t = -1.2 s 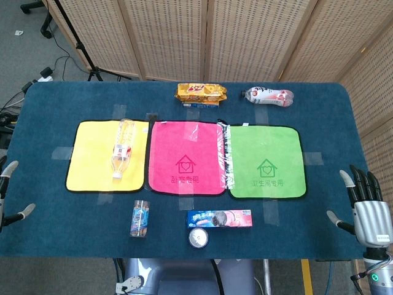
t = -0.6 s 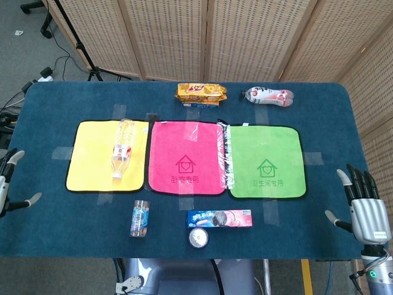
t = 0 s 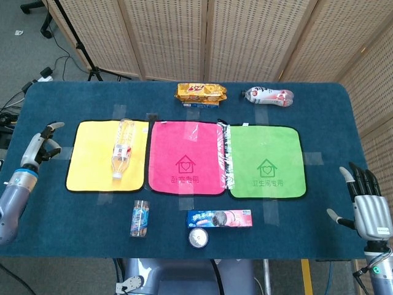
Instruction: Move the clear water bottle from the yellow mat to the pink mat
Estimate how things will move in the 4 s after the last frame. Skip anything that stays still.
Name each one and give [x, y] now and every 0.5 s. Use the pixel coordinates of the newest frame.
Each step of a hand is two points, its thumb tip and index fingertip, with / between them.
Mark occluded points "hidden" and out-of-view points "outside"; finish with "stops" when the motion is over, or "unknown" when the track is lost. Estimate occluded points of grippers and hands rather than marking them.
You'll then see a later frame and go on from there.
clear water bottle: [122, 148] [122, 148] [122, 148] [122, 148] [135, 149] [156, 152] [176, 156] [184, 158] [184, 158]
left robot hand: [60, 149]/[63, 124] [91, 142]/[99, 127] [98, 144]/[96, 126] [107, 145]/[105, 127] [126, 145]/[125, 127] [149, 147]/[148, 129] [168, 148]/[166, 131] [160, 145]/[151, 117] [138, 139]/[117, 99]

